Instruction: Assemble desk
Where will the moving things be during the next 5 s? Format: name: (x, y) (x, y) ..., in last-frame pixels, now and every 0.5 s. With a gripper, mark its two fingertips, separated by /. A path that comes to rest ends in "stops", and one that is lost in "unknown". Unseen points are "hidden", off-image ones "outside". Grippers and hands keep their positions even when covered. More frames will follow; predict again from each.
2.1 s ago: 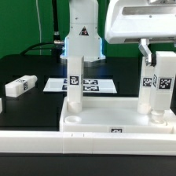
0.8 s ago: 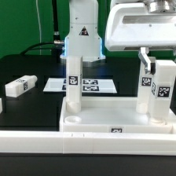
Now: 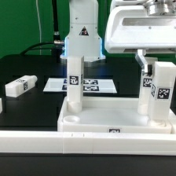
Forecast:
gripper: (155, 74)/(171, 74) (143, 74)/outside (146, 60)/outside (146, 67)/outside (141, 68)/outside (140, 71)/outside (142, 75)/outside (154, 77)/(174, 76) (155, 77)/(173, 77) (153, 76)/(169, 78) (154, 76)/(167, 79)

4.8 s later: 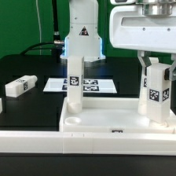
gripper: (153, 76)/(167, 78) (160, 76)/(169, 79) (161, 76)/(168, 80) (153, 75)/outside (146, 77)/outside (143, 78)/outside (143, 78)/outside (152, 79)/(169, 79) (152, 79)/(169, 80) (154, 79)/(166, 81) (156, 79)/(166, 83)

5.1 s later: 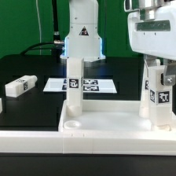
white desk leg: (161, 97) (161, 97) (161, 97) (161, 97) (160, 97) (157, 97) (156, 97) (158, 98) (159, 98) stops
white desk top with attached legs: (117, 119) (117, 119) (117, 119) (117, 119) (116, 119) (112, 118) (113, 117) (114, 118) stops
gripper: (156, 79)/(166, 83) (150, 75)/outside (145, 77)/outside (141, 78)/outside (144, 78)/outside (151, 78)/(168, 78) (149, 79)/(166, 80) (152, 78)/(164, 81) (154, 78)/(162, 82) (150, 77)/(167, 84) (145, 78)/outside

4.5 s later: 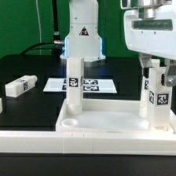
gripper: (150, 77)/(167, 84) (145, 78)/outside (149, 80)/outside (148, 81)/outside (149, 82)/outside (155, 82)/(172, 81) (154, 81)/(171, 82) (156, 81)/(170, 83) (154, 80)/(174, 85) (148, 81)/outside (151, 82)/outside

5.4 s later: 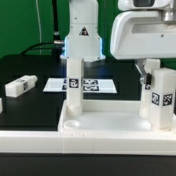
white desk leg: (162, 99) (162, 99) (164, 100) (163, 100) (162, 100) (162, 100) (161, 100) (161, 100) (161, 100) (161, 100) (158, 100)
white desk top with attached legs: (117, 119) (117, 119) (117, 119) (117, 119) (117, 119) (116, 119) (116, 119) (115, 119) (115, 119) (115, 119) (112, 117)
gripper: (151, 83)/outside (153, 84)/outside (158, 84)/(173, 83) (156, 83)/(173, 84) (158, 83)/(173, 85) (158, 83)/(172, 86) (148, 82)/outside (145, 83)/outside (145, 85)/outside (144, 85)/(174, 82) (152, 84)/(166, 83)

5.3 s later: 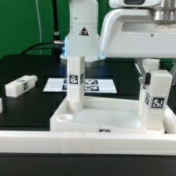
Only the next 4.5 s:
white desk leg: (156, 101) (152, 101) (152, 101) (152, 100) (153, 100) (153, 100) (152, 100) (152, 101) stops
gripper: (150, 83)/(166, 83) (147, 83)/(164, 85) (149, 82)/(163, 85) (153, 83)/(163, 86) (145, 82)/(171, 88) (141, 82)/outside (136, 84)/(174, 84) (142, 85)/(165, 84) (145, 85)/(162, 85) (143, 84)/(160, 86)

